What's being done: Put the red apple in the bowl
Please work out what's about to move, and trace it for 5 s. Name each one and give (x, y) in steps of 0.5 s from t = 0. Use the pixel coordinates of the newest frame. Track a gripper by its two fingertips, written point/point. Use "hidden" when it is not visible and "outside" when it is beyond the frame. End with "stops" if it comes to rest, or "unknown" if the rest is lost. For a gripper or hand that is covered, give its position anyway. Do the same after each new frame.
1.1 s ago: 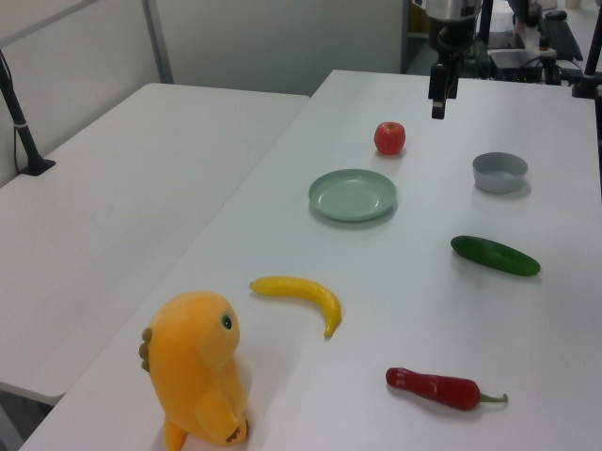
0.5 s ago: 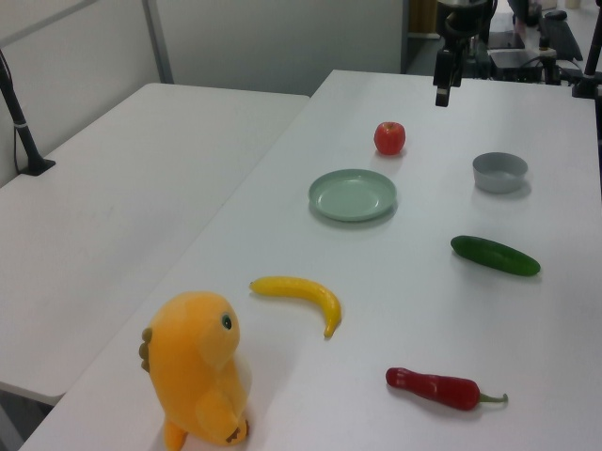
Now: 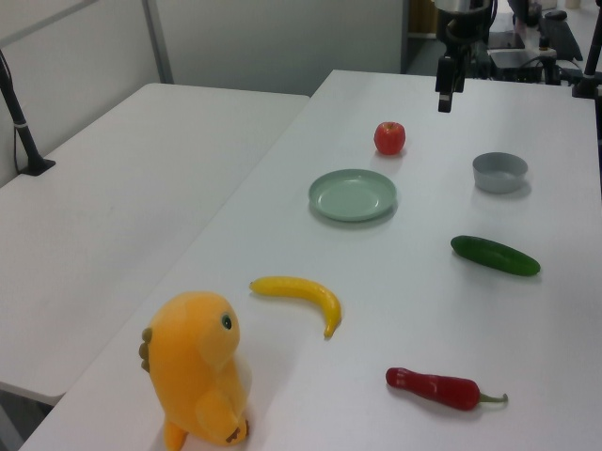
red apple: (389, 138) (389, 138) (389, 138) (389, 138) (389, 138) (389, 138) (391, 136) (391, 119) (417, 111) (458, 111) (483, 133)
gripper: (457, 94)/(445, 113) (446, 92)/(433, 110) (432, 90)/(413, 107) (418, 95)/(399, 111) (405, 109)/(386, 127) (402, 117)/(383, 136) (399, 125)/(386, 141) (400, 116)/(387, 130) (406, 90)/(392, 105) (460, 93)/(452, 109) (488, 125)/(487, 142)

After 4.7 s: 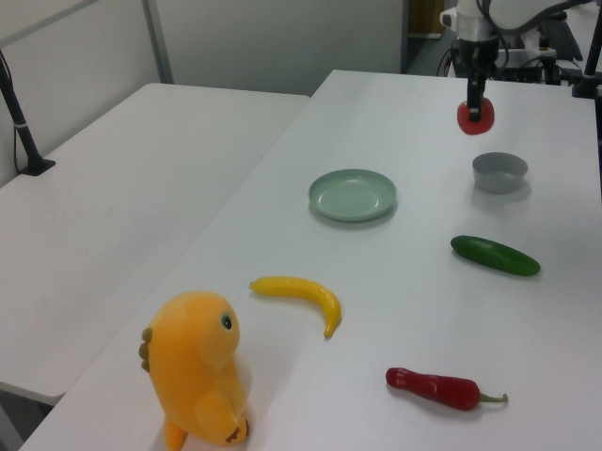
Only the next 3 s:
red apple: (475, 116) (488, 145) (494, 158) (499, 168) stops
gripper: (478, 104)/(474, 120) (489, 133)/(489, 150) (488, 132)/(490, 155) (476, 108)/(470, 130) (457, 99)/(443, 118) (450, 130)/(437, 151) (450, 129)/(437, 150)

